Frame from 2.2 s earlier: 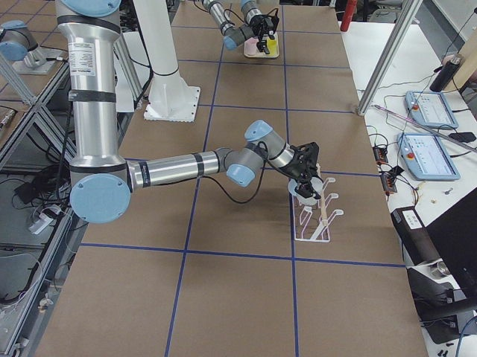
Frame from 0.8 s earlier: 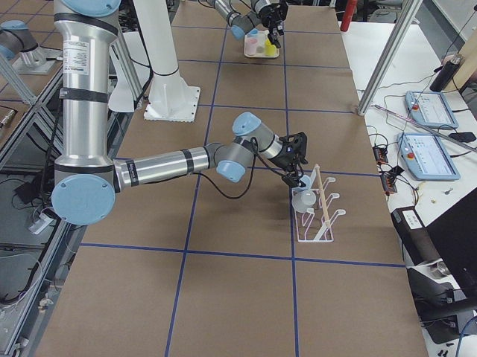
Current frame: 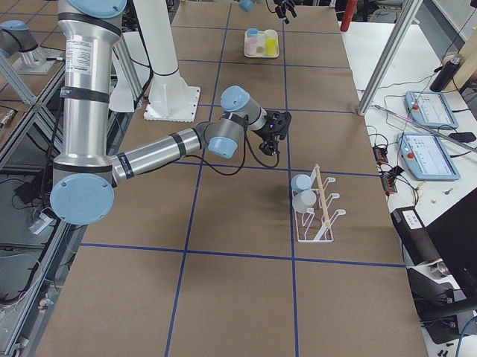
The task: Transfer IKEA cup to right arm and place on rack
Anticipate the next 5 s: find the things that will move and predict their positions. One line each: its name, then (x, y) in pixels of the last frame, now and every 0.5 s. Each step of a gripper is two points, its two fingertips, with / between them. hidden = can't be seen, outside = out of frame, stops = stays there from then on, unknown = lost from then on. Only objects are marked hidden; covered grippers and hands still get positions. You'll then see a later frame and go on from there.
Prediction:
white cup: (271, 36) (271, 36) (271, 36) (271, 36) (271, 36) (271, 36) (272, 32) (274, 26) (275, 19) (272, 31) (269, 45)
robot's left gripper: (295, 18)/(288, 24) (288, 15)/(281, 23) (281, 20)/(276, 28) (276, 23)/(272, 29) (275, 24)/(272, 30) (274, 26)/(271, 32) (271, 31)/(269, 35) (269, 33)/(269, 33) (276, 16)/(276, 16) (279, 13)/(279, 14) (271, 44)/(271, 44)
robot's right gripper: (286, 131)/(279, 152) (277, 125)/(270, 145) (274, 119)/(266, 139) (271, 118)/(264, 138) (271, 118)/(263, 138) (271, 118)/(263, 138) (271, 118)/(263, 138) (271, 118)/(264, 138) (271, 118)/(264, 138) (273, 115)/(265, 135) (273, 105)/(266, 125)

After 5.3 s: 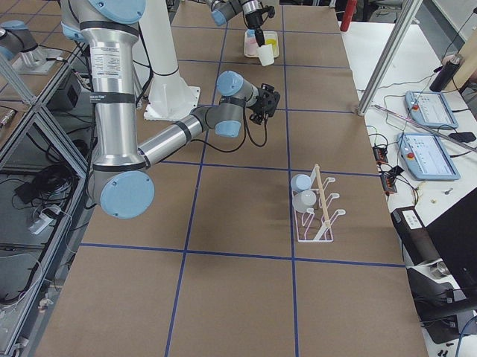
white cup: (266, 55) (266, 54) (267, 52) (267, 51) (268, 49) (268, 47) (268, 46) (270, 59) (280, 110) (290, 148) (301, 177)
robot's left gripper: (265, 55)/(265, 55) (264, 57)/(264, 56) (262, 57)/(263, 57) (262, 57)/(263, 56) (260, 56)/(261, 55) (260, 54)/(260, 54) (259, 57)/(262, 51) (265, 54)/(270, 37) (273, 54)/(277, 39) (274, 55)/(278, 41) (274, 56)/(279, 42)
robot's right gripper: (275, 94)/(266, 113) (278, 67)/(266, 85) (272, 49)/(260, 67) (270, 46)/(257, 63) (274, 46)/(260, 62) (276, 47)/(262, 62) (275, 49)/(264, 60) (277, 56)/(267, 68) (288, 104)/(282, 119) (303, 155)/(300, 169) (313, 179)/(310, 192)

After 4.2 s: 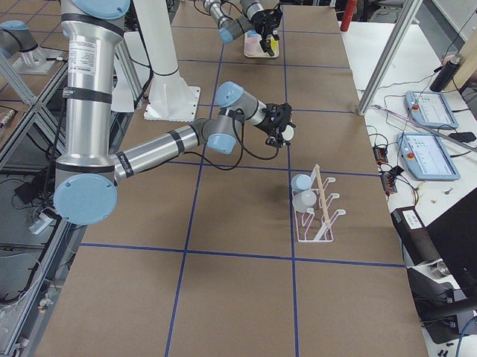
white cup: (284, 132) (295, 160) (305, 189) (312, 202) (315, 207) (313, 210) (311, 211) (309, 212) (306, 215) (304, 217) (303, 219)
robot's right gripper: (294, 128)/(290, 144) (308, 168)/(305, 182) (318, 186)/(315, 199) (329, 197)/(327, 211) (329, 200)/(327, 214) (328, 202)/(326, 216) (327, 204)/(325, 218) (324, 205)/(321, 219) (321, 207)/(318, 221) (317, 202)/(312, 223) (299, 180)/(296, 202)

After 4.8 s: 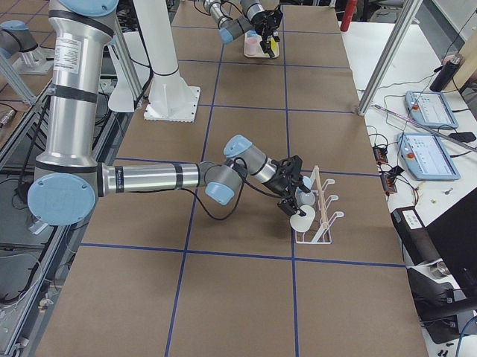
robot's left gripper: (274, 56)/(278, 42) (281, 54)/(281, 49) (287, 30)/(282, 35) (281, 13)/(273, 20) (272, 15)/(265, 21) (269, 17)/(263, 23) (265, 21)/(259, 27) (262, 23)/(257, 28) (260, 25)/(254, 30) (257, 29)/(252, 33) (254, 32)/(253, 33)
robot's right gripper: (309, 194)/(305, 215) (289, 165)/(287, 186) (279, 148)/(277, 169) (273, 142)/(271, 163) (270, 139)/(268, 159) (270, 137)/(267, 157) (269, 135)/(267, 155) stops

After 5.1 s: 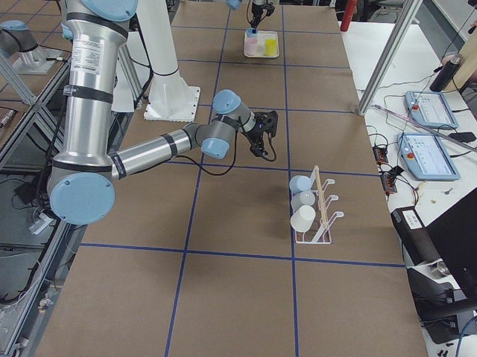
light blue cup: (252, 34) (261, 26) (271, 21) (281, 24) (281, 34) (282, 44) (282, 53) (280, 50) (278, 49) stops
robot's left gripper: (254, 32)/(254, 32) (260, 20)/(260, 21) (273, 15)/(273, 15) (281, 21)/(281, 21) (275, 43)/(275, 43) (277, 56)/(277, 55) (277, 57)/(278, 57) (276, 55)/(276, 55) (274, 55)/(275, 54) stops
robot's right gripper: (269, 133)/(266, 153) (270, 131)/(268, 151) (273, 125)/(270, 145) (276, 113)/(272, 133) (281, 92)/(274, 113) (279, 71)/(272, 92) (282, 51)/(270, 69) (284, 49)/(270, 65) stops

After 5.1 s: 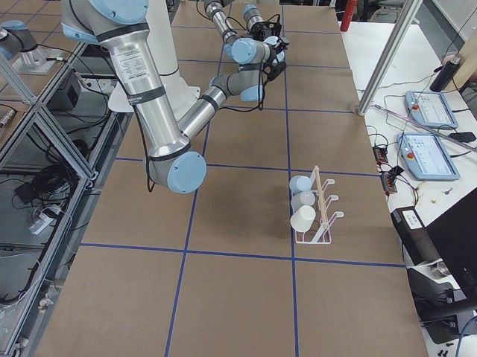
light blue cup: (275, 48) (275, 47) (278, 53) (290, 73) (302, 97) (317, 130) (330, 160) (334, 166) (337, 172) (340, 178) (338, 178)
robot's left gripper: (271, 55)/(271, 54) (271, 54)/(271, 54) (270, 58)/(272, 48) (271, 59)/(274, 45) (272, 60)/(275, 47) (272, 61)/(275, 48) stops
robot's right gripper: (285, 48)/(271, 63) (284, 49)/(273, 60) (284, 48)/(273, 59) (291, 62)/(282, 75) (312, 95)/(306, 110) (334, 128)/(330, 142) (341, 154)/(338, 166) (344, 163)/(341, 174) (347, 166)/(344, 177) (350, 171)/(347, 182) (349, 171)/(346, 183)

